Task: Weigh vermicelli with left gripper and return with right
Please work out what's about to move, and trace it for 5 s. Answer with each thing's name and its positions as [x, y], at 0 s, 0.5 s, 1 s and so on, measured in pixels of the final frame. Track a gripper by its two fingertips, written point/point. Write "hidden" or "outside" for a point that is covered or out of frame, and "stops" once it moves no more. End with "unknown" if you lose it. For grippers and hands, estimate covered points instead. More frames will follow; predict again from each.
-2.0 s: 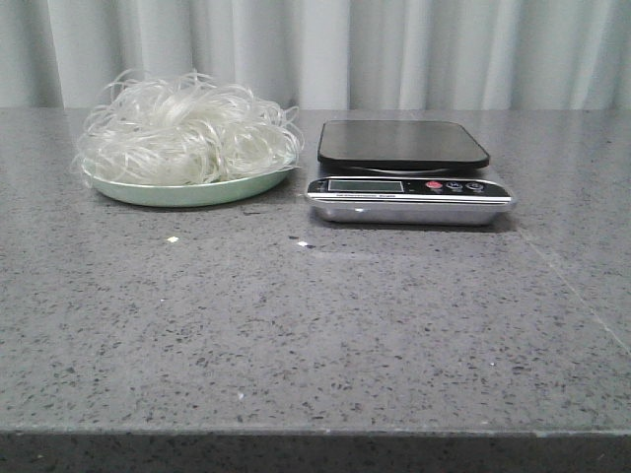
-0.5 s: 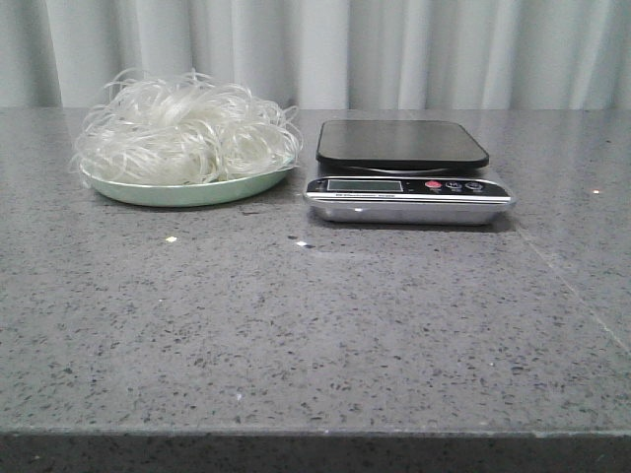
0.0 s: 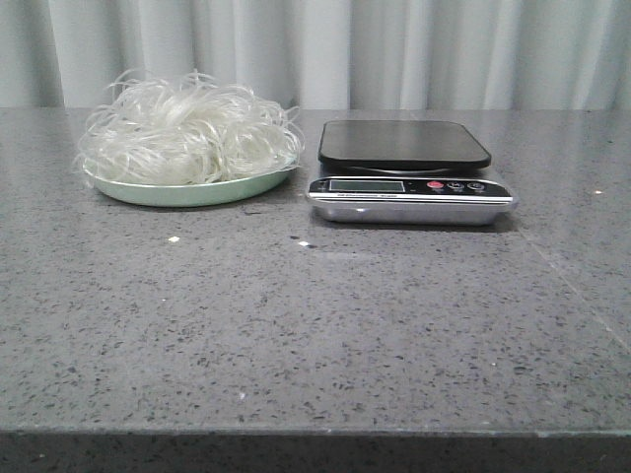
white vermicelli bundle: [187, 134] [187, 134] [187, 134] [188, 137] [188, 140] [184, 138] [207, 2] hidden [406, 98] [406, 99] [408, 104]
left gripper: outside outside outside outside [129, 124]/[206, 135] [161, 121]/[183, 126] outside outside [380, 61]/[404, 62] [381, 64]/[406, 66] [345, 61]/[416, 70]

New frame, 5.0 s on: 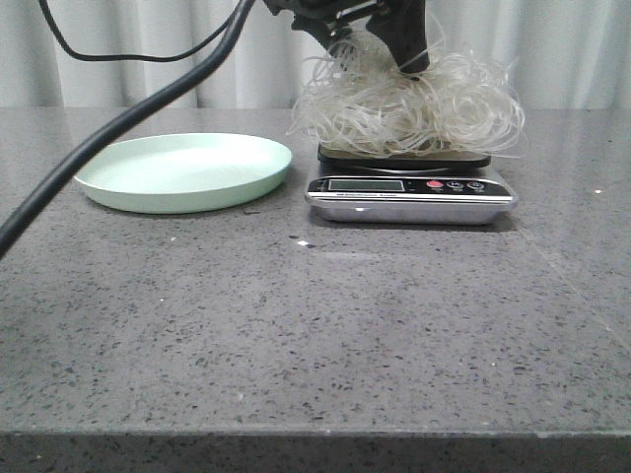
left gripper: [345, 62]/[416, 72] [347, 11]/[419, 6] outside outside outside outside outside outside outside outside outside
right gripper: outside outside outside outside outside outside outside outside outside [362, 70]/[415, 54] [378, 91]/[409, 80]

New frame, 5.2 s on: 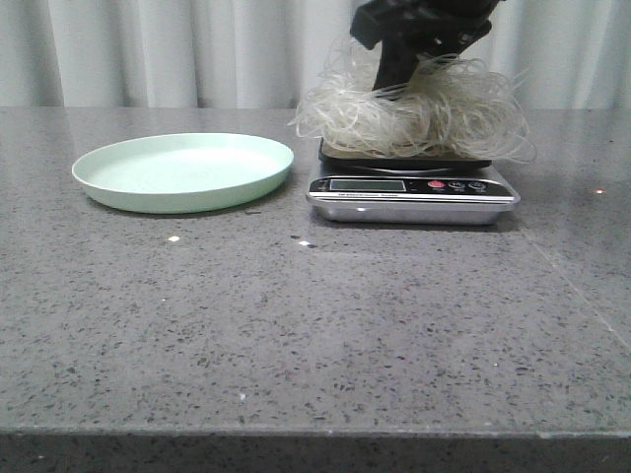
white vermicelli bundle: [411, 111] [378, 44] [248, 51] [166, 130] stops
right gripper: [385, 99]/[407, 90] [400, 47]/[423, 39] outside [143, 88]/[179, 81] [127, 68]/[193, 65] outside outside outside outside outside outside

